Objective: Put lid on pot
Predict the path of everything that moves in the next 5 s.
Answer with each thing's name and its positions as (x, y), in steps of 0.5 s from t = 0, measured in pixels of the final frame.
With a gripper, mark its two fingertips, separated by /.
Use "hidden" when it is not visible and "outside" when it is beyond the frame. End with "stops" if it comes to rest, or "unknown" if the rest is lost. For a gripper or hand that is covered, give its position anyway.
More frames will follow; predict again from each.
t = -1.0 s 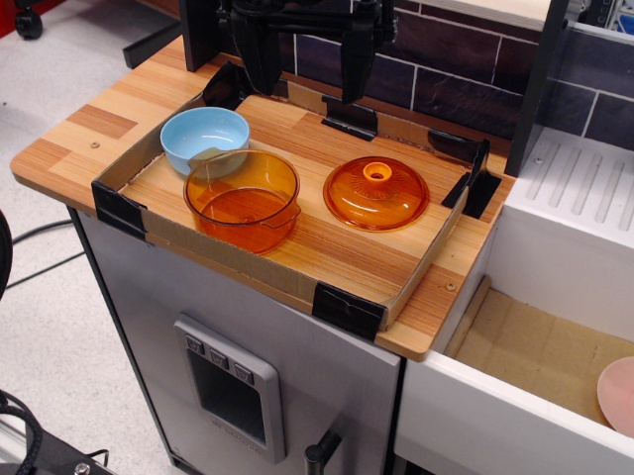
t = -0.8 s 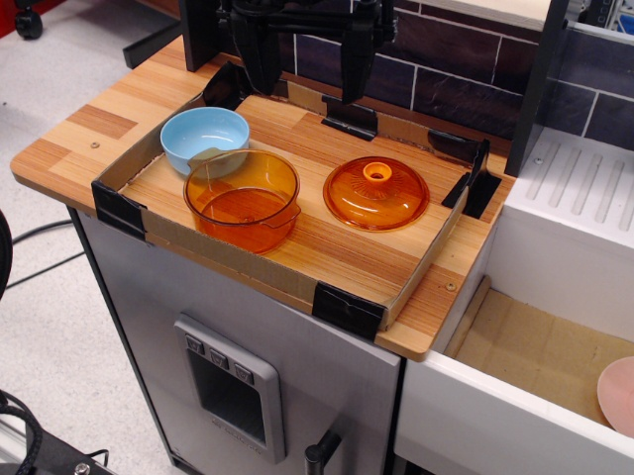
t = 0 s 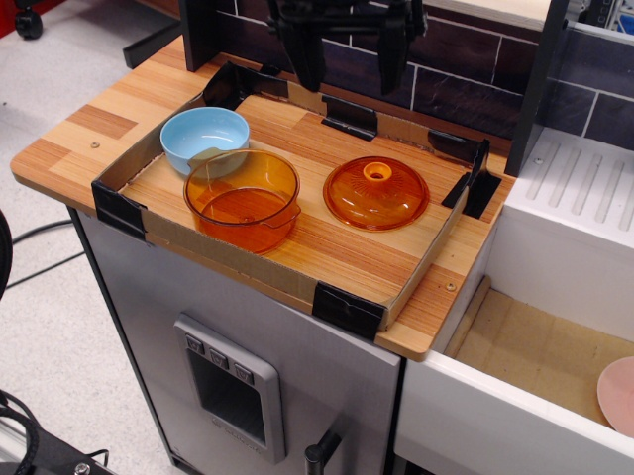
orange transparent lid: (376, 192) (376, 192) (376, 192) (376, 192) (376, 192) (377, 191) (379, 183) (384, 151) (355, 81) (303, 96) (263, 126)
black robot gripper: (312, 90)/(389, 92) (324, 104)/(394, 106) (343, 130)/(411, 136) (346, 166)/(414, 172) (347, 189)/(409, 195) (352, 188)/(402, 193) (362, 180)/(396, 183) (365, 147)/(402, 148) (331, 72)/(369, 70) (276, 89)/(312, 89) (234, 121)/(268, 123)

